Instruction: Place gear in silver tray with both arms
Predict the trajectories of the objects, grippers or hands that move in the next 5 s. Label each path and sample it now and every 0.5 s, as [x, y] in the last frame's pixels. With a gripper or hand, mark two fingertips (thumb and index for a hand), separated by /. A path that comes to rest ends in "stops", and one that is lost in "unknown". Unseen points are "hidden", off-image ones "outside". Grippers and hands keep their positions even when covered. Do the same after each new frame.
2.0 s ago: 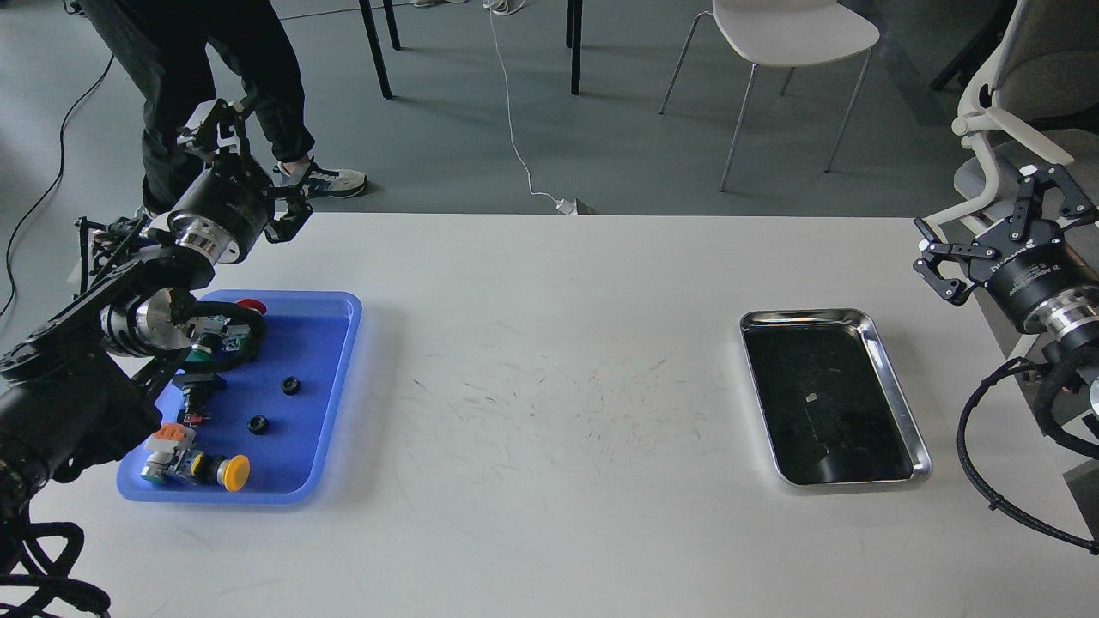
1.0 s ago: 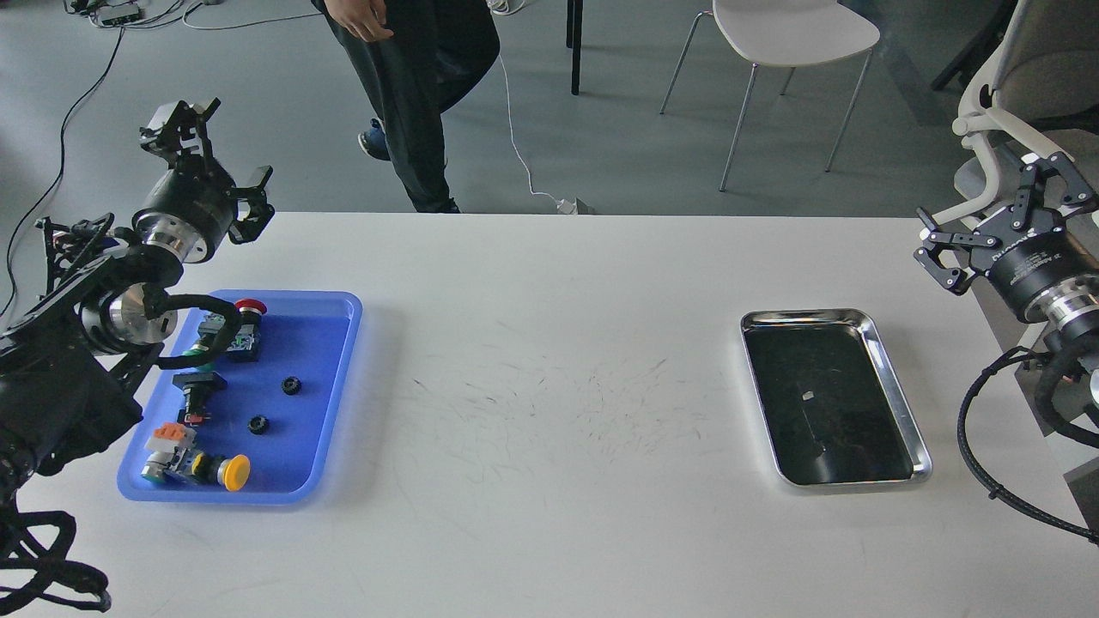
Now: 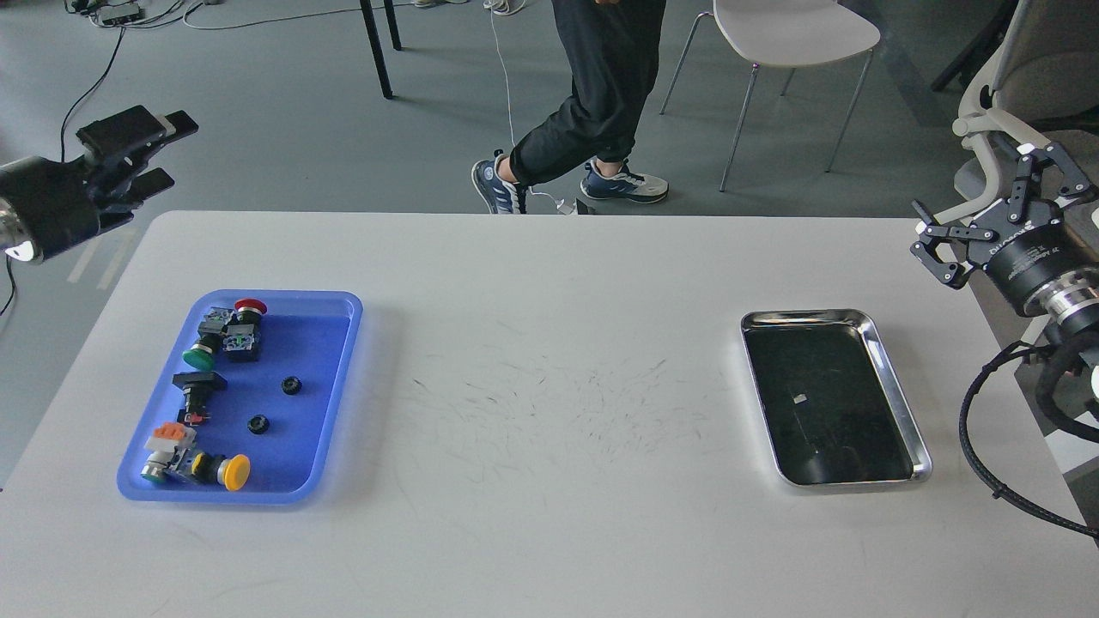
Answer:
small black gear: [290, 385] [290, 385] [290, 385] [290, 385] [290, 385] [290, 385] [290, 385] [290, 385] [308, 321] [526, 304] [647, 362]
human hand on the left: [616, 0]/[606, 3] [697, 16]/[685, 28] [778, 32]/[765, 52] outside outside outside outside outside outside outside [848, 0]/[840, 5]
robot's left gripper: [184, 123]/[165, 175] [270, 306]/[213, 286] [307, 392]/[260, 353] [296, 397]/[251, 364] [303, 404]/[261, 374] [296, 399]/[266, 378] [291, 397]/[277, 386] [288, 397]/[281, 392] [301, 319]/[294, 313] [507, 285]/[501, 279] [675, 369]/[668, 362]
robot's right gripper: [997, 138]/[919, 197] [1000, 146]/[924, 206] [1003, 141]/[927, 201] [1004, 142]/[928, 202] [1003, 144]/[928, 204] [1003, 143]/[927, 203] [1002, 144]/[926, 204] [1002, 142]/[926, 202] [1001, 139]/[925, 200] [1006, 139]/[931, 200] [1055, 164]/[981, 224]

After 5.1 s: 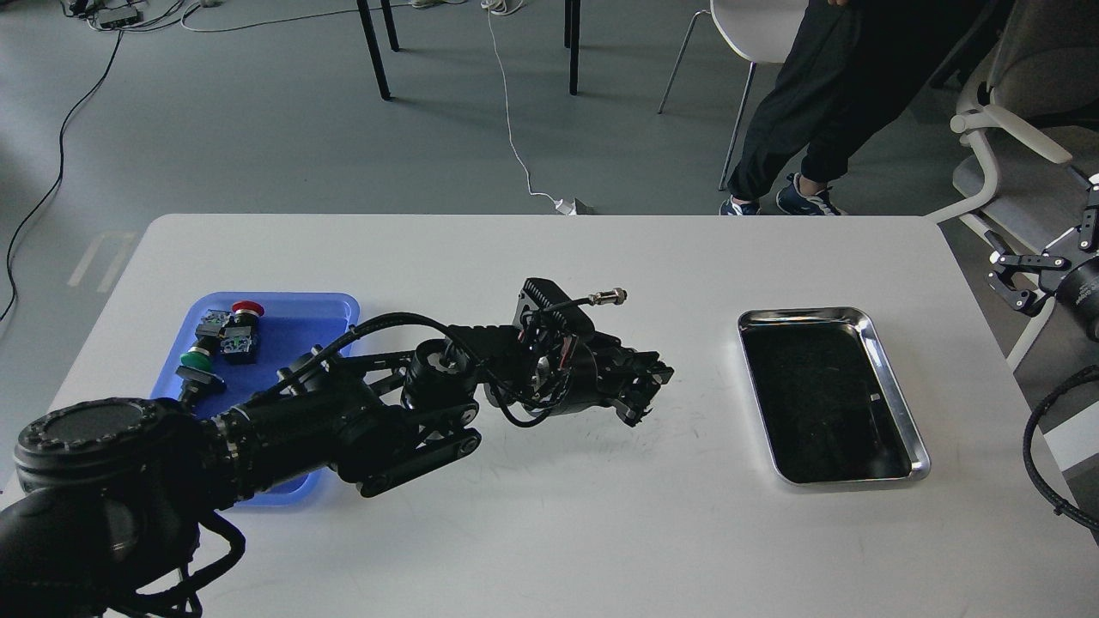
small black gear: [663, 373] [628, 384] [654, 420] [651, 438] [646, 438] [646, 438] [646, 438] [646, 438] hidden hidden [654, 441]
human hand on the left: [848, 0]/[840, 5] [853, 0]/[842, 8] [851, 0]/[839, 9] [850, 0]/[838, 11] [850, 0]/[838, 12] [847, 0]/[833, 11] [843, 0]/[828, 11] [837, 0]/[822, 10] [824, 0]/[813, 6] outside [800, 22]/[786, 37]
robot's left gripper: [665, 371]/[658, 364] [612, 385]/[605, 379] [662, 416]/[654, 408] [671, 449]/[636, 415] [703, 299]/[647, 277] [435, 90]/[421, 144] [278, 91]/[297, 157] [270, 87]/[290, 154] [259, 74]/[280, 142] [259, 70]/[281, 137] [247, 61]/[270, 130]
robot's right gripper: [1071, 170]/[995, 228] [1087, 177]/[1008, 234] [1080, 177]/[1002, 234] [1076, 176]/[999, 233] [991, 124]/[923, 193] [818, 137]/[811, 207] [656, 307]/[712, 310] [627, 418]/[680, 393] [619, 446]/[666, 419] [632, 450]/[664, 430] [642, 447]/[646, 444]

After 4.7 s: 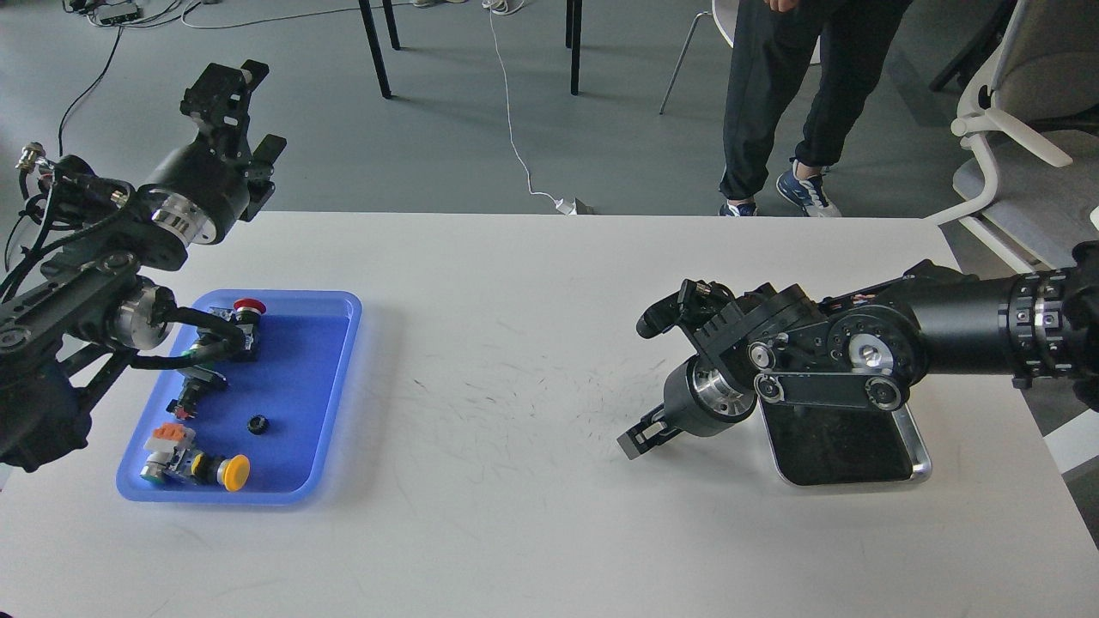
small black gear: hidden [654, 441] [757, 312] [853, 326] [816, 360] stops
human hand on the left: [799, 0]/[786, 10] [802, 43]/[785, 62] [812, 57]/[790, 98] [814, 24]/[802, 54] [799, 16]/[785, 33] outside outside [793, 2]/[778, 12] [798, 42]/[777, 58] [801, 72]/[776, 90] [803, 79]/[779, 97]
human hand on the right: outside outside outside [871, 9]/[883, 34] [809, 71]/[808, 90] [814, 67]/[813, 85] [820, 61]/[818, 80] [818, 68]/[816, 85] [806, 57]/[804, 73] stops
robot's left gripper: [253, 67]/[274, 136] [243, 57]/[266, 126] [249, 57]/[272, 126] [250, 56]/[273, 125] [249, 52]/[272, 121] [249, 50]/[272, 120] [243, 22]/[264, 95] [239, 83]/[236, 150] [328, 337]/[278, 308] [299, 438]/[260, 389] [274, 429]/[237, 390]
robot's right gripper: [628, 446]/[654, 430] [658, 446]/[659, 445] [747, 311]/[748, 311] [861, 324]/[862, 324] [804, 362]/[815, 364] [774, 301]/[831, 314] [989, 9]/[964, 91] [1097, 118]/[1014, 171] [910, 141]/[844, 199] [979, 154]/[899, 206] [971, 162]/[893, 213]

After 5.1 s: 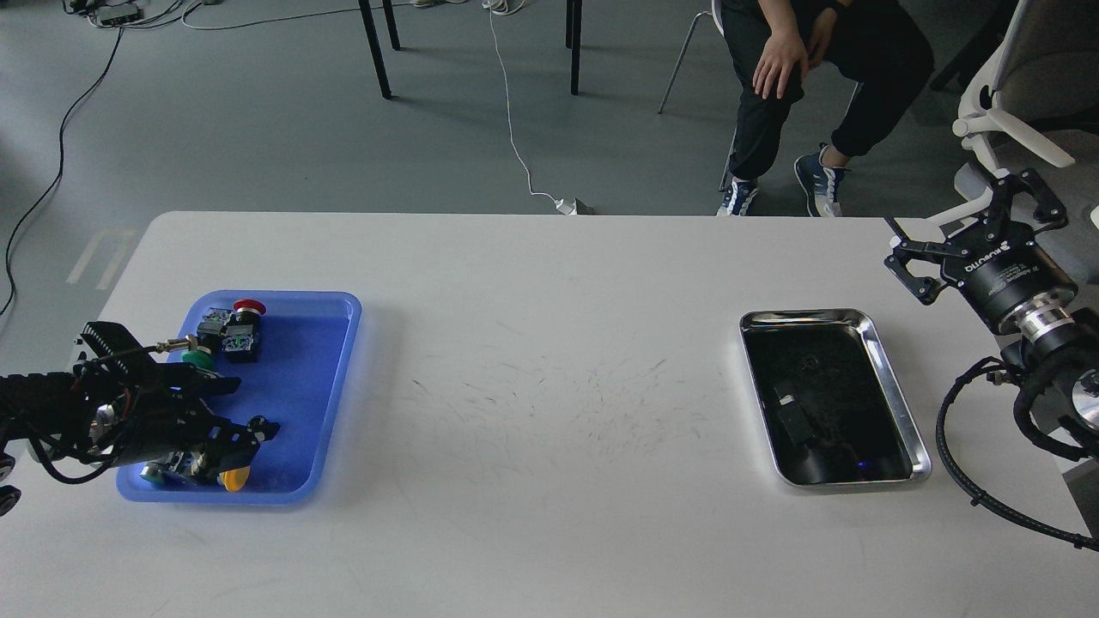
small black gear: [258, 424] [257, 425] [256, 426] [308, 324] [531, 328] [678, 403] [649, 420] [648, 415] stops
robot's left gripper: [277, 430]/[243, 392] [263, 439]/[245, 419] [253, 437]/[247, 430] [295, 335]/[288, 328] [548, 327]/[541, 319] [693, 410]/[685, 401] [653, 419]/[645, 412] [668, 435]/[624, 392] [703, 253]/[646, 234] [396, 50]/[385, 106] [264, 29]/[281, 99]
robot's right gripper: [970, 163]/[892, 214] [968, 163]/[890, 215] [967, 164]/[889, 215] [966, 158]/[888, 210] [991, 158]/[910, 209] [1045, 171]/[961, 219] [1044, 171]/[960, 219] [1040, 172]/[957, 219] [976, 115]/[899, 174] [730, 141]/[717, 216] [626, 350]/[687, 347]

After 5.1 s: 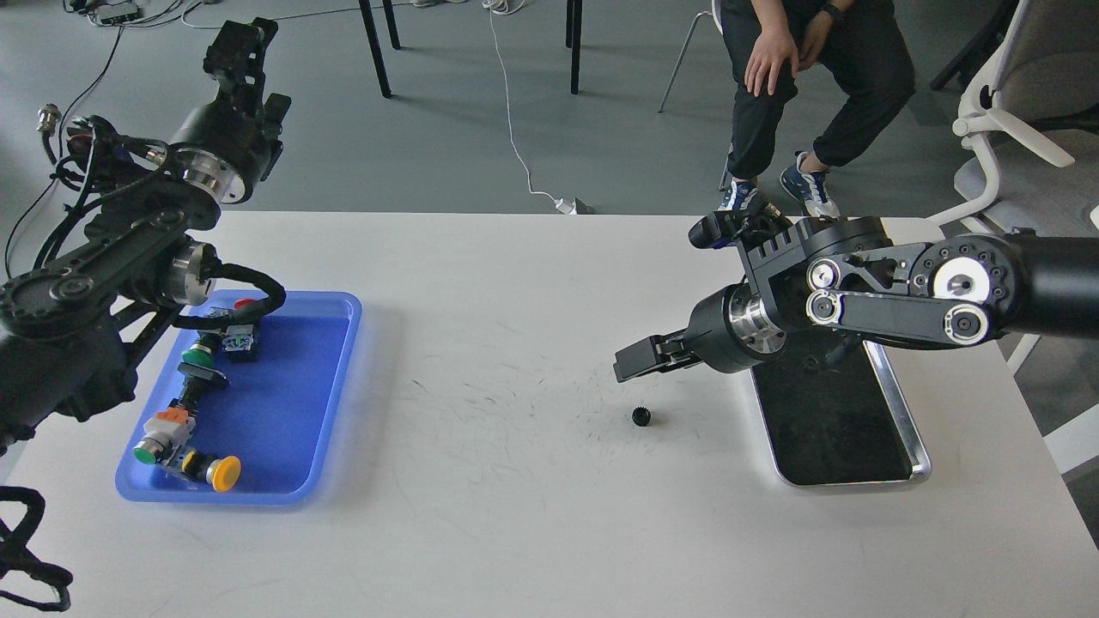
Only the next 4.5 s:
small black gear: [640, 415] [640, 415] [640, 415] [642, 415] [644, 412] [697, 407] [768, 411] [838, 414] stops
robot's right gripper: [623, 364]/[684, 355] [614, 404]/[671, 384] [618, 421]/[664, 400] [633, 412]/[652, 403] [638, 408]/[644, 405] [700, 316]/[703, 316] [823, 409]/[827, 409] [838, 418]/[842, 418] [794, 397]/[858, 392] [825, 118]/[865, 167]

